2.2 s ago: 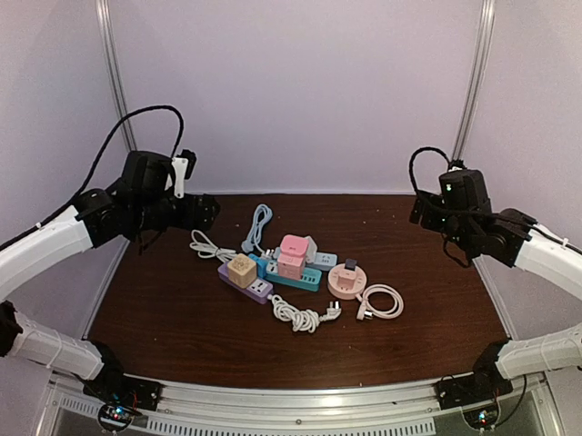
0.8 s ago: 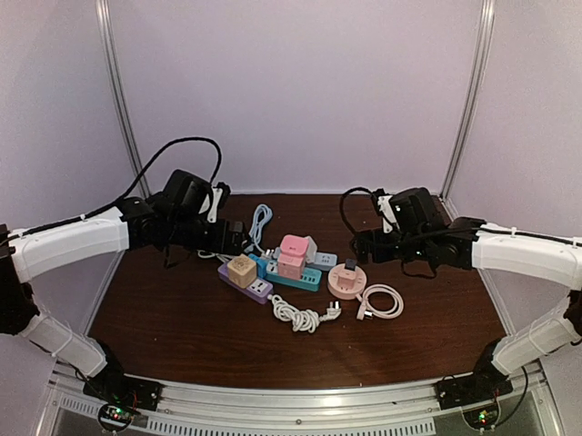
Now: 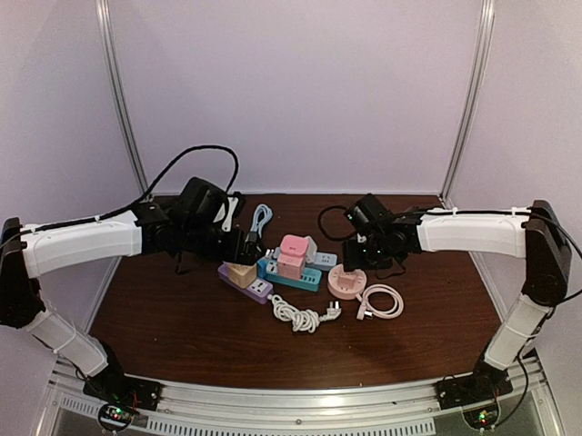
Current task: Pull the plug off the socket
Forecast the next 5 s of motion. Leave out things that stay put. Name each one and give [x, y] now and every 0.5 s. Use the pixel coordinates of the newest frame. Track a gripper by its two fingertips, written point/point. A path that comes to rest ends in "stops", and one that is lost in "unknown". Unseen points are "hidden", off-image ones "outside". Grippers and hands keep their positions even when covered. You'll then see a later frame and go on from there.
round pink power socket: [346, 282] [346, 282] [358, 289] [370, 297] [376, 302] [370, 303] [363, 303] [363, 306] stops
small light pink plug: [346, 278] [346, 278] [360, 286] [374, 295] [382, 300] [377, 300] [371, 300] [368, 302] stops
robot's left gripper: [233, 248]/[265, 252] [230, 245]/[263, 250] [232, 245]/[264, 250] [258, 255]/[288, 258] [302, 279]/[317, 279] [338, 291]/[341, 291] [355, 298]/[356, 298] stops
robot's right gripper: [344, 264]/[366, 262] [345, 263]/[362, 263] [345, 263]/[355, 264] [363, 275]/[373, 274] [372, 283]/[382, 282] [362, 283]/[372, 282] stops

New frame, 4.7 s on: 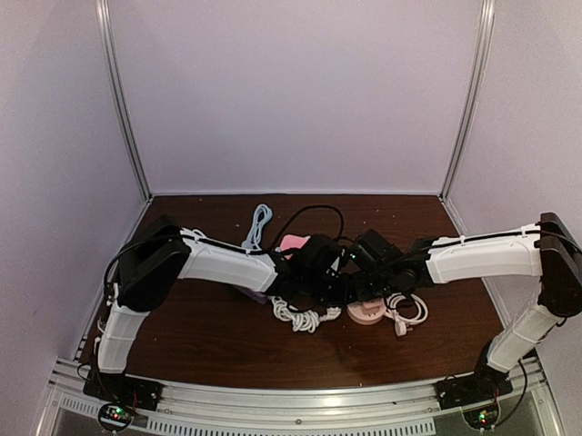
robot's right gripper: [359, 287]/[369, 284] [361, 287]/[371, 286] [363, 289]/[373, 286] [364, 289]/[373, 287] [358, 281]/[382, 278] [368, 301]/[388, 299] [367, 309]/[383, 306] [360, 305]/[375, 302] stops

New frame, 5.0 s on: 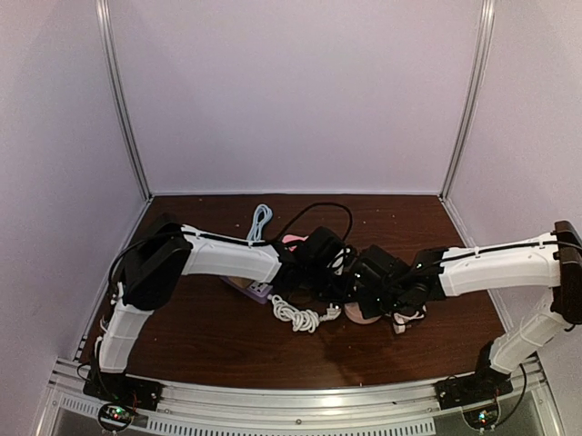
small light pink plug: [369, 303] [371, 302] [366, 292] [395, 258] [407, 247] [412, 245] [414, 247] [415, 245] [415, 245] hidden hidden
robot's left gripper: [354, 302]/[354, 302] [353, 303]/[353, 303] [352, 300]/[352, 300] [341, 302]/[341, 302] [339, 279]/[339, 279] [330, 270]/[330, 270] [324, 268]/[324, 268] [321, 265]/[321, 265] [315, 264]/[315, 264] [310, 262]/[310, 262] [317, 266]/[317, 266]
robot's right gripper: [361, 305]/[376, 300] [361, 302]/[376, 299] [360, 287]/[376, 285] [398, 251]/[412, 255] [410, 241]/[422, 247] [409, 240]/[420, 245] [409, 239]/[424, 246] [407, 235]/[429, 245] [381, 238]/[408, 242] [352, 271]/[376, 268] [353, 285]/[369, 283]

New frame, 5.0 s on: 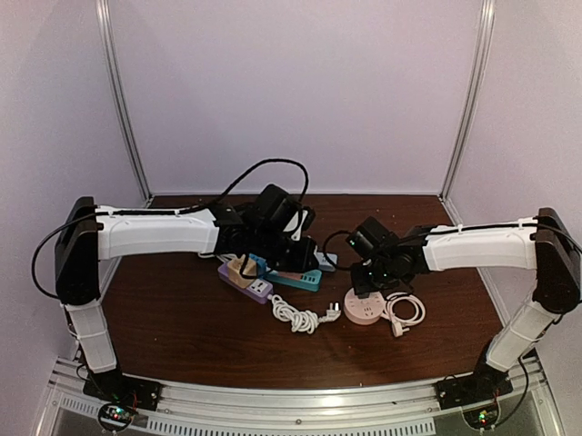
robot's left gripper: [318, 267]/[318, 267] [328, 279]/[328, 279] [337, 300]/[337, 300] [348, 301]/[348, 301] [350, 301]/[350, 301] [352, 303]/[352, 303] [353, 305]/[353, 305] [355, 306]/[355, 306] stops
robot's right gripper: [354, 286]/[370, 284] [360, 292]/[368, 291] [351, 294]/[361, 293] [351, 293]/[361, 293] [351, 294]/[361, 293] [353, 294]/[363, 293] [356, 295]/[366, 294] [358, 297]/[367, 295] [360, 298]/[370, 297] [362, 299]/[371, 297] [353, 279]/[362, 278]

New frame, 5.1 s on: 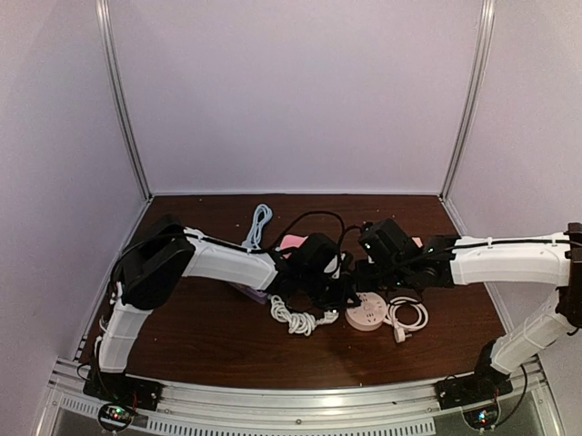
robot's left gripper: [358, 307]/[358, 307] [355, 300]/[355, 300] [341, 266]/[341, 266] [304, 254]/[304, 254] [300, 251]/[300, 252] [287, 250]/[294, 252] [277, 235]/[307, 244] [280, 242]/[308, 253] [284, 244]/[306, 253] [278, 245]/[301, 254] [278, 244]/[301, 252]
robot's right gripper: [354, 278]/[363, 277] [387, 266]/[396, 267] [422, 266]/[430, 268] [421, 278]/[429, 278] [411, 271]/[428, 272] [396, 253]/[419, 254] [369, 245]/[392, 248] [367, 247]/[391, 252] [350, 255]/[374, 259] [322, 260]/[343, 264] [308, 277]/[325, 280]

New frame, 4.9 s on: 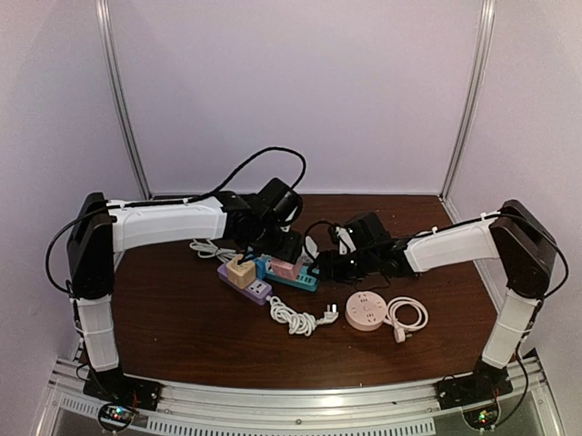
flat bright pink plug: hidden hidden hidden [274, 229] [193, 231] [165, 286] [168, 288] [168, 283] stops
robot's left gripper: [277, 244]/[300, 253] [275, 248]/[298, 256] [283, 231]/[307, 237] [256, 227]/[281, 231] [171, 240]/[194, 234] [157, 290]/[176, 281] [158, 291]/[178, 284] [155, 288]/[180, 279] [155, 270]/[185, 261] [175, 246]/[206, 241] [194, 244]/[226, 241]
robot's right gripper: [308, 273]/[326, 276] [302, 278]/[320, 282] [300, 280]/[316, 284] [304, 275]/[324, 281] [311, 267]/[334, 270] [318, 260]/[341, 260] [310, 241]/[335, 241] [296, 233]/[323, 232] [302, 244]/[324, 242] [309, 242]/[320, 241] [311, 243]/[322, 243]

